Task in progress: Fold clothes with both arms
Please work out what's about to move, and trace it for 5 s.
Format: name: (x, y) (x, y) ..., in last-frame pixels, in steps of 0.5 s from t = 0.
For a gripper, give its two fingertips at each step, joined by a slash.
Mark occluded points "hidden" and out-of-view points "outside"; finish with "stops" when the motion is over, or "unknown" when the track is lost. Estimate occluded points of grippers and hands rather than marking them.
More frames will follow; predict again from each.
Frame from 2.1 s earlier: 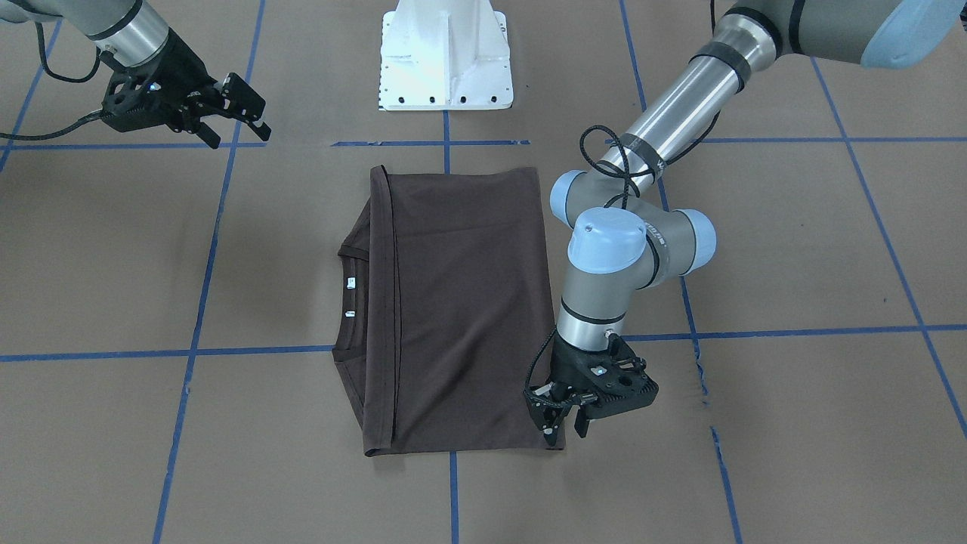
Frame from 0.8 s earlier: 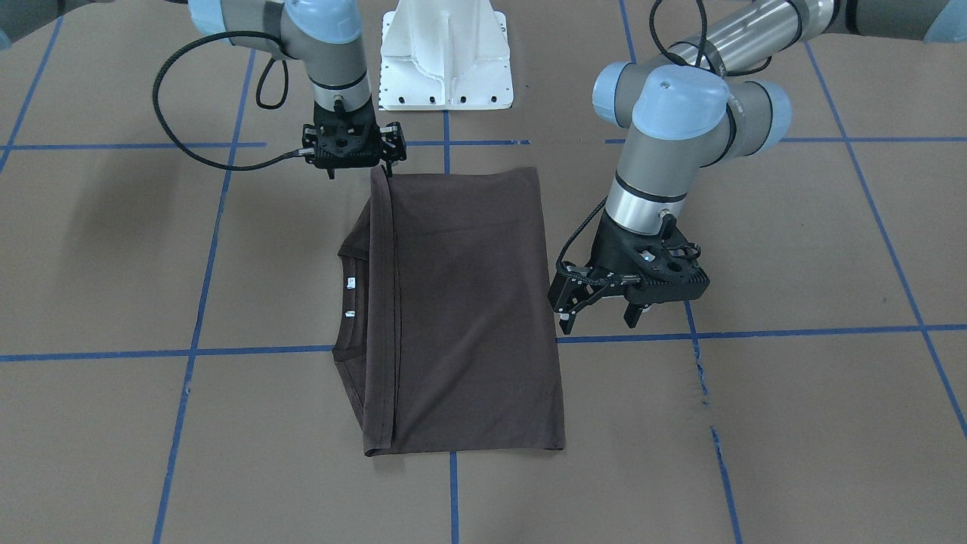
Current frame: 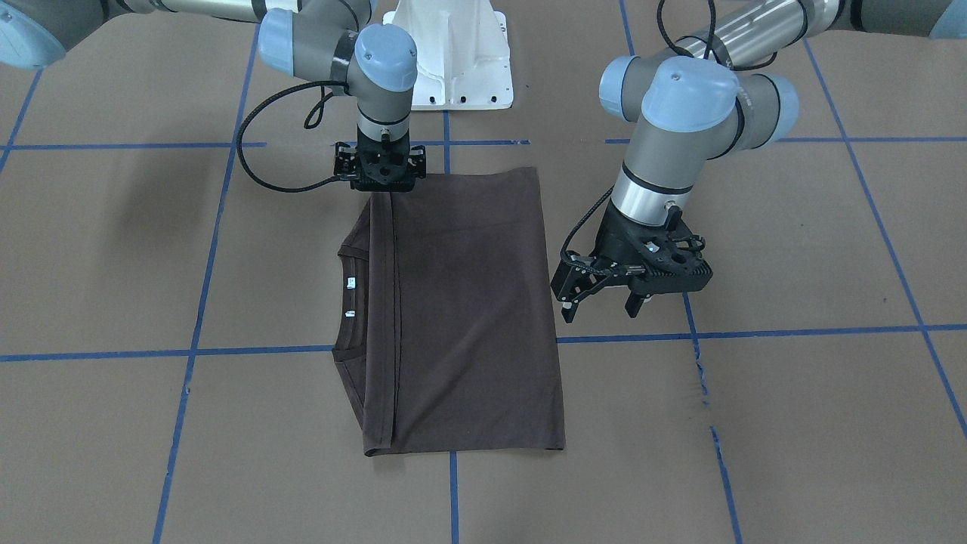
robot's left gripper: (627, 315)/(568, 319) (626, 315)/(567, 318) (624, 314)/(565, 318) (623, 313)/(564, 317) (619, 310)/(560, 313) (617, 306)/(558, 308) (617, 307)/(558, 309) (615, 303)/(557, 304) (604, 286)/(549, 289) (539, 179)/(500, 190) (525, 149)/(492, 164)
robot's right gripper: (404, 187)/(355, 186) (393, 188)/(344, 186) (375, 197)/(325, 194) (327, 207)/(275, 204) (324, 224)/(268, 223) (382, 298)/(325, 300) (384, 335)/(328, 335) (339, 354)/(280, 354) (326, 355)/(264, 357) (335, 286)/(275, 291) (353, 234)/(296, 236)

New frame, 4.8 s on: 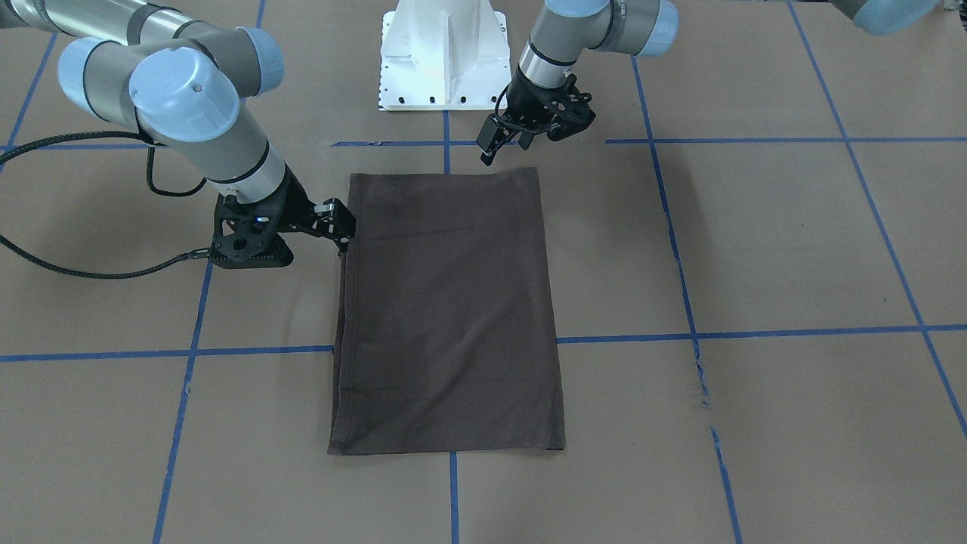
robot's left gripper: (521, 150)/(486, 164) (534, 156)/(503, 173) (547, 174)/(517, 192) (544, 177)/(518, 193) (539, 175)/(515, 189) (527, 181)/(523, 184) (521, 175)/(519, 176) stops
robot's right gripper: (344, 246)/(286, 249) (358, 228)/(302, 229) (361, 226)/(304, 228) (360, 227)/(303, 228) (359, 227)/(302, 228) (359, 226)/(303, 228) (373, 220)/(319, 213) (399, 208)/(357, 188) (382, 203)/(343, 181) (380, 195)/(342, 175) (381, 193)/(344, 174)

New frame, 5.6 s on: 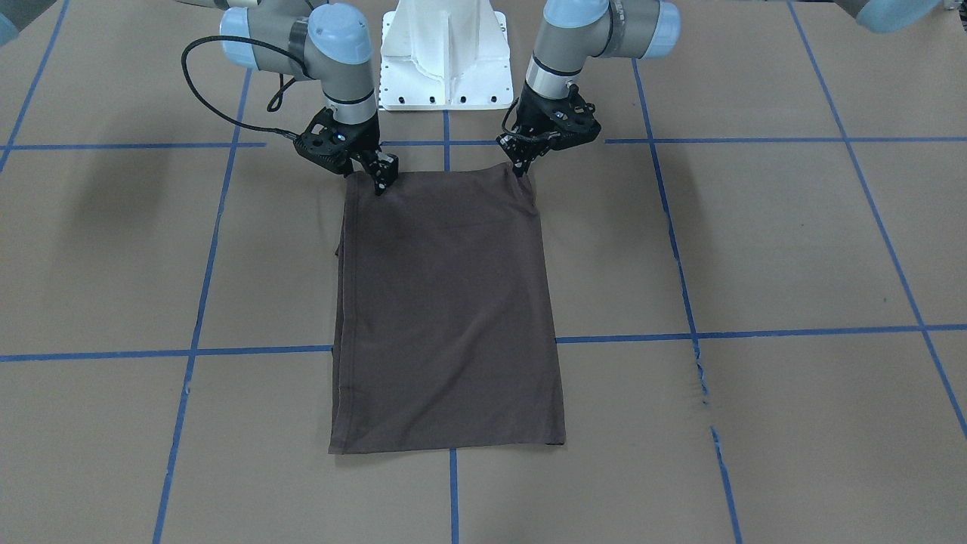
robot's left gripper: (519, 176)/(517, 176) (518, 174)/(516, 175) (518, 174)/(516, 175) (518, 171)/(516, 171) (510, 146)/(508, 146) (498, 118)/(497, 119) (504, 150)/(503, 150) (539, 306)/(536, 307) (580, 359)/(562, 367) (620, 354)/(576, 368) (794, 319)/(739, 320)
robot's right gripper: (379, 192)/(350, 177) (383, 191)/(360, 179) (377, 188)/(376, 187) (384, 186)/(383, 186) (381, 161)/(379, 160) (384, 143)/(382, 142) (371, 208)/(369, 208) (386, 351)/(383, 349) (377, 398)/(345, 385) (353, 415)/(301, 394) (120, 383)/(48, 376)

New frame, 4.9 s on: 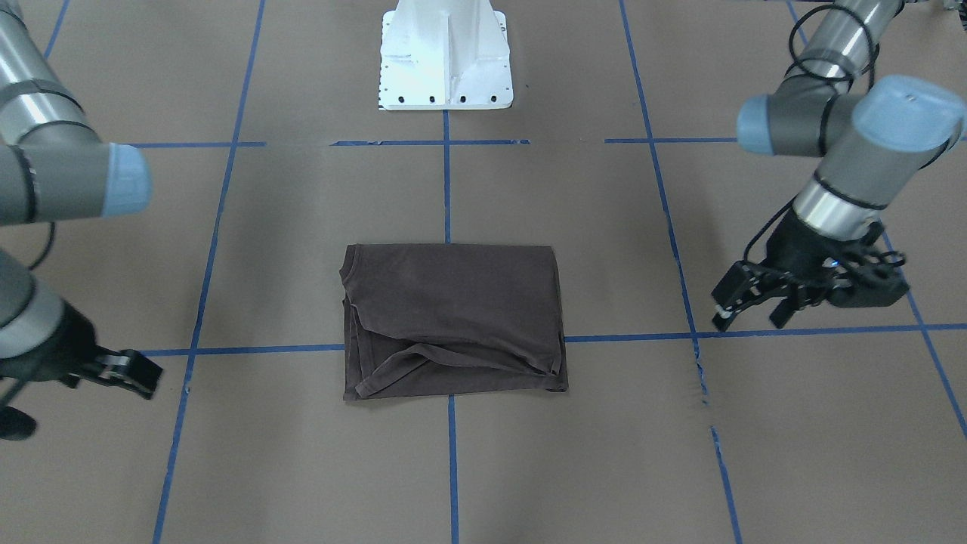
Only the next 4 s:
robot's left gripper: (771, 327)/(718, 330) outside/(918, 235) outside outside outside outside outside outside outside
robot's right gripper: (151, 392)/(82, 382) outside outside outside outside outside outside stops

